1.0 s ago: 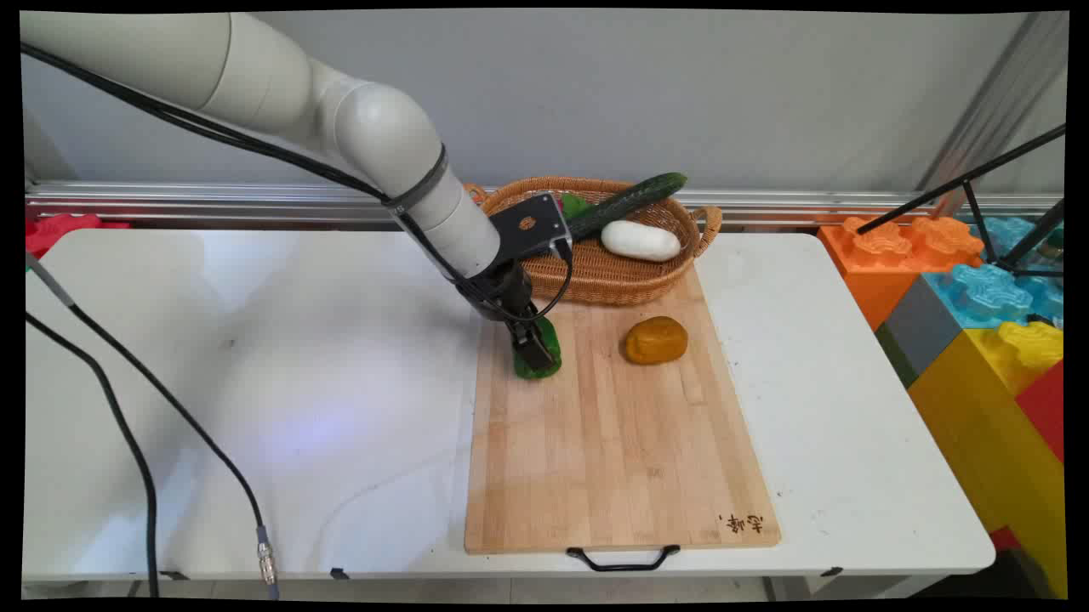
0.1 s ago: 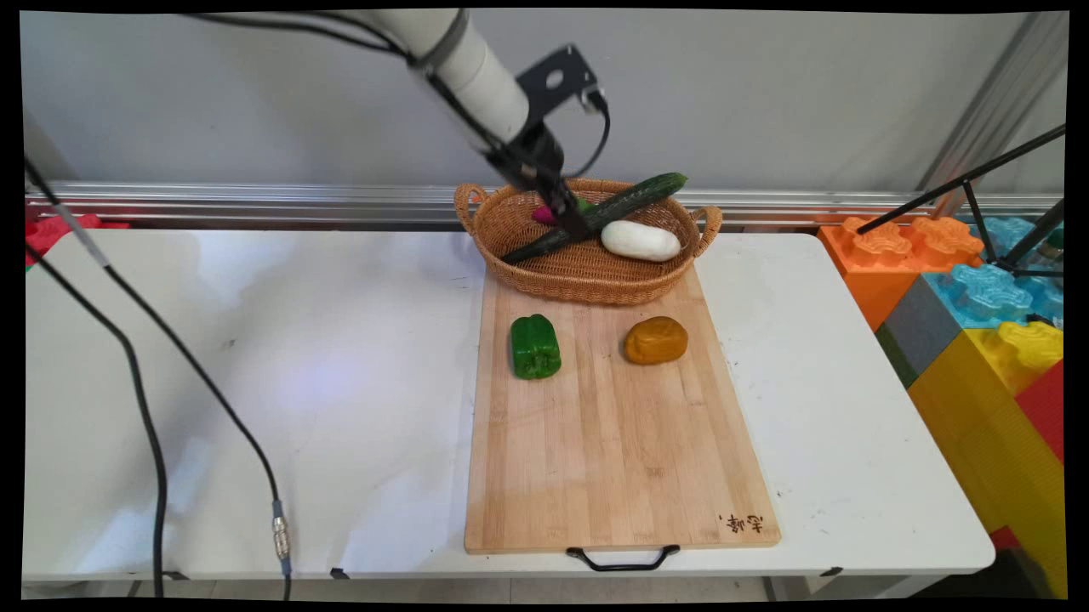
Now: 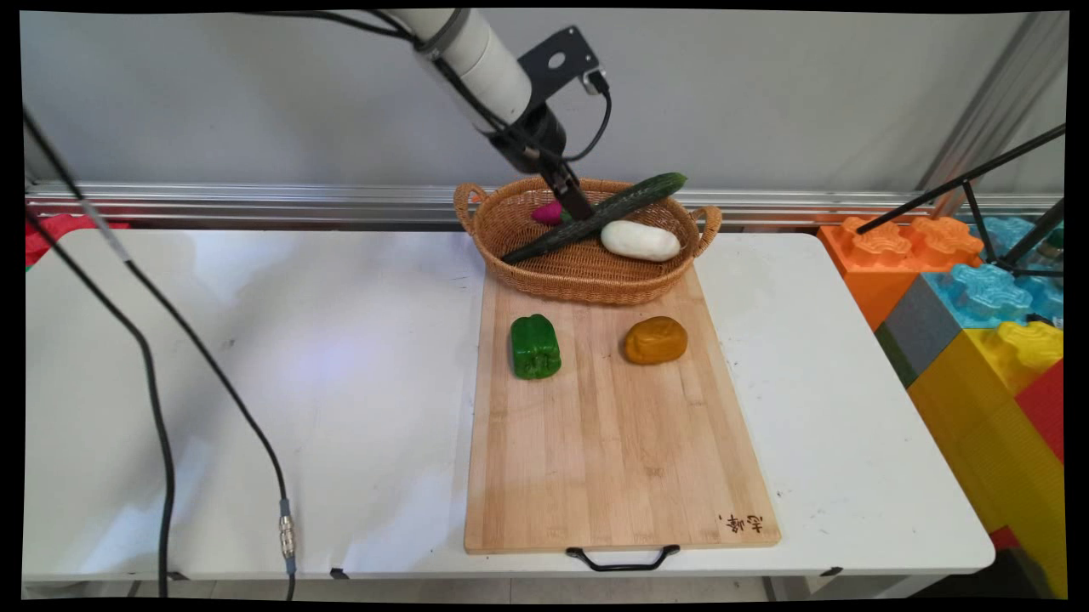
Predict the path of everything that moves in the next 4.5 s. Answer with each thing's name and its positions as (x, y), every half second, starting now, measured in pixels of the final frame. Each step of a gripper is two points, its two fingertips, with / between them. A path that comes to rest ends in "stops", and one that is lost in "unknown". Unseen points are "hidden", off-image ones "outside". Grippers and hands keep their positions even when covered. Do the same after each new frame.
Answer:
long green cucumber: (597, 216) (597, 216) (597, 216) (597, 216) (597, 215) (596, 208) (616, 182) (633, 212) (632, 298) (632, 383)
black robot gripper: (580, 221)/(587, 212) (577, 220)/(583, 211) (578, 233)/(581, 218) (577, 243)/(573, 223) (575, 239)/(568, 220) (572, 231)/(565, 214) (589, 207)/(582, 191) (604, 240)/(597, 223) (602, 326)/(596, 306) (601, 411)/(596, 389)

